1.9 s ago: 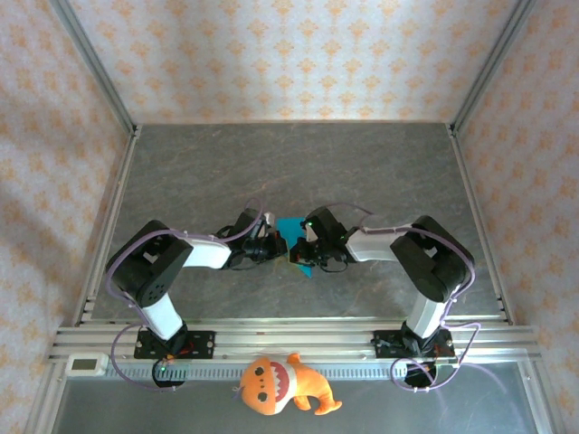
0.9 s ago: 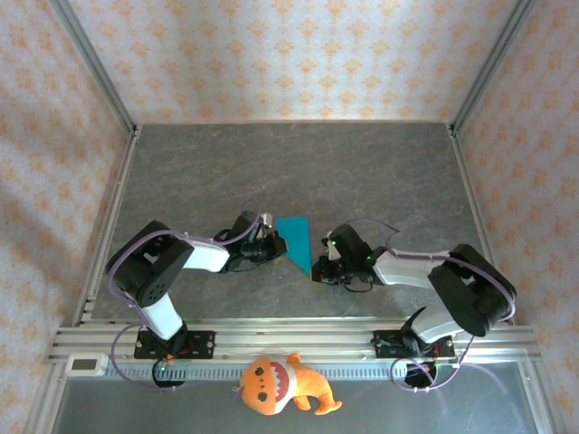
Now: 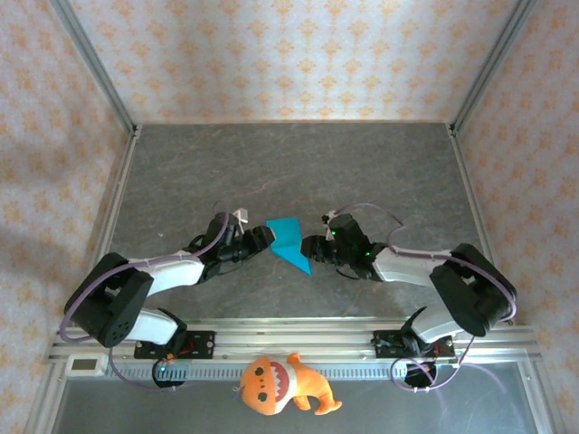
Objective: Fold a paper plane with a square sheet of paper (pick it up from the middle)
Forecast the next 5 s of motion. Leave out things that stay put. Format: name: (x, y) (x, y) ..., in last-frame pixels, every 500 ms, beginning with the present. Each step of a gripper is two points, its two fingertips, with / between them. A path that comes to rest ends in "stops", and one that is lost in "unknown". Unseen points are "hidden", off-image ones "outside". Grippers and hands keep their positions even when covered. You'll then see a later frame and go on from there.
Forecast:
robot's left gripper: (264, 243)/(274, 236) (269, 247)/(278, 240) (273, 246)/(280, 241) (274, 239)/(283, 235) (279, 239)/(284, 235) (283, 238)/(287, 235) (284, 238)/(285, 237) (277, 230)/(278, 230) (279, 231)/(282, 228) stops
robot's right gripper: (302, 247)/(311, 248) (303, 242)/(312, 243) (306, 242)/(316, 243) (312, 238)/(321, 239) (311, 238)/(320, 240) (313, 239)/(322, 241) (314, 239)/(323, 241) (313, 242)/(322, 243) (299, 260)/(307, 256) stops

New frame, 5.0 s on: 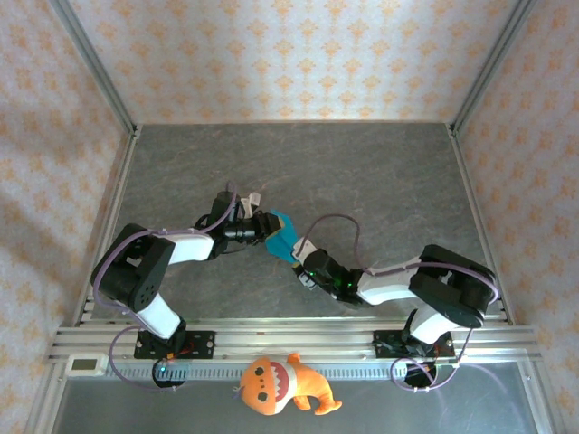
teal folded paper: (283, 239) (283, 238) (283, 238) (283, 238) (281, 239) (276, 241) (271, 243) (272, 241) (278, 238) stops
robot's left gripper: (281, 228)/(284, 225) (280, 230)/(283, 227) (280, 230)/(283, 227) (280, 230)/(283, 227) (279, 230)/(283, 227) (267, 225)/(277, 216) (254, 228)/(266, 219) (260, 228)/(263, 226) (272, 230)/(274, 228) (287, 233)/(288, 232) (290, 235)/(291, 234)
robot's right gripper: (297, 263)/(305, 256) (299, 259)/(304, 255) (299, 257)/(301, 255) (300, 256)/(301, 255) (300, 256)/(300, 256) (295, 258)/(296, 258) (289, 259)/(290, 259) (286, 257)/(286, 257) (294, 257)/(294, 257) stops

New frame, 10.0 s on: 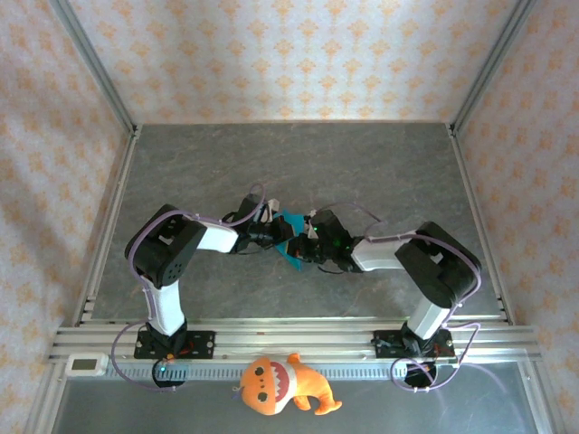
robot's right gripper: (287, 250)/(287, 251) (290, 257)/(290, 257) (289, 251)/(289, 251) (287, 245)/(287, 245) (291, 254)/(291, 254) (290, 258)/(291, 258) (291, 264)/(291, 264) (290, 264)/(290, 264) (291, 266)/(291, 266) (292, 272)/(292, 272) (293, 259)/(293, 259)

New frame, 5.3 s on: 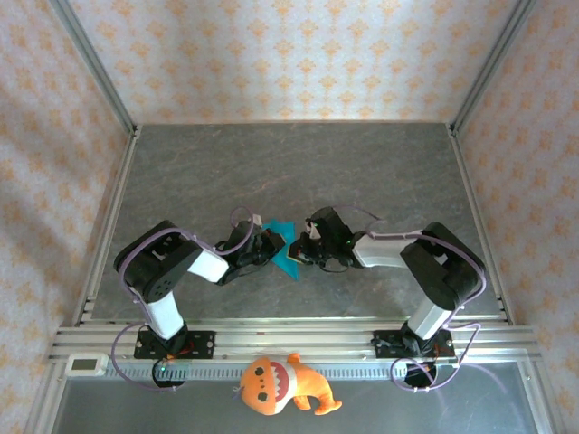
robot's left gripper: (284, 242)/(284, 242) (283, 241)/(283, 241) (282, 241)/(283, 240) (283, 238)/(283, 238) (284, 241)/(284, 241) (277, 228)/(277, 228) (270, 221)/(271, 220) (288, 231)/(289, 231) (286, 242)/(286, 242) stops

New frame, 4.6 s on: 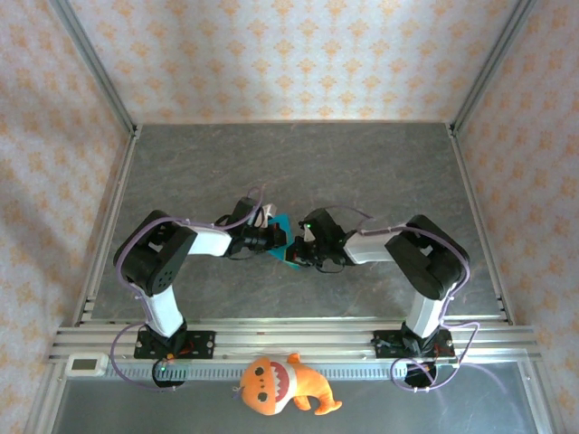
robot's left gripper: (286, 241)/(286, 241) (286, 241)/(287, 241) (286, 241)/(287, 241) (287, 241)/(287, 241) (288, 243)/(288, 243) (291, 250)/(291, 250) (291, 249)/(291, 249) (277, 239)/(277, 239) (272, 230)/(272, 230) (278, 235)/(278, 235) (274, 227)/(274, 227)
robot's right gripper: (286, 260)/(286, 260) (291, 265)/(291, 265) (297, 272)/(297, 272) (288, 258)/(288, 258) (289, 260)/(289, 260) (296, 264)/(296, 264) (294, 260)/(294, 260) stops

